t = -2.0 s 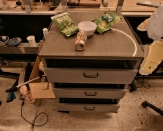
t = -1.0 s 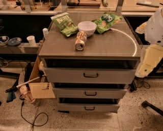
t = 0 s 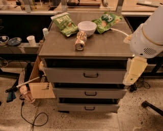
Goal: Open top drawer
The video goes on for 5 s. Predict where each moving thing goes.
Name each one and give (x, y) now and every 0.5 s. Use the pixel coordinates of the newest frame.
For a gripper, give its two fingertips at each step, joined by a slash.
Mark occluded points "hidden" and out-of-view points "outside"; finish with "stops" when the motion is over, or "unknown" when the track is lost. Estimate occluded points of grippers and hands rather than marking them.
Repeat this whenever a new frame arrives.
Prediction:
robot gripper: (127, 84)/(124, 41) (122, 87)/(119, 46) (118, 88)/(115, 50) (113, 89)/(111, 55) (110, 92)/(109, 61) (108, 95)/(108, 65) (105, 95)/(105, 67) (103, 92)/(103, 66) (102, 91)/(102, 65) (101, 92)/(101, 68) (99, 93)/(99, 70)

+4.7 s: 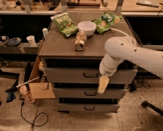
grey top drawer: (91, 72) (91, 72) (91, 72) (91, 72) (91, 73) (91, 73) (91, 73) (90, 74) (91, 76) (91, 78) (91, 78)
robot gripper: (100, 93)/(100, 69) (98, 93)/(99, 71) (98, 91)/(98, 73) (98, 86)/(99, 75) (99, 82)/(99, 77) (99, 82)/(100, 77) (99, 82)/(100, 78) (100, 84)/(100, 79) (101, 87)/(101, 82) (102, 88)/(102, 83) (103, 89)/(103, 85)

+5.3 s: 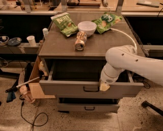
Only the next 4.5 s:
grey top drawer: (91, 79) (91, 80) (91, 82) (91, 84) (92, 84) (91, 85) (92, 87) stops
robot gripper: (103, 90)/(103, 85) (103, 92)/(103, 87) (105, 95)/(104, 90) (106, 97)/(106, 92) (106, 98)/(106, 93) (108, 101)/(107, 95) (110, 104)/(108, 97) (110, 105)/(109, 97) (109, 106)/(108, 95) (111, 113)/(109, 84)

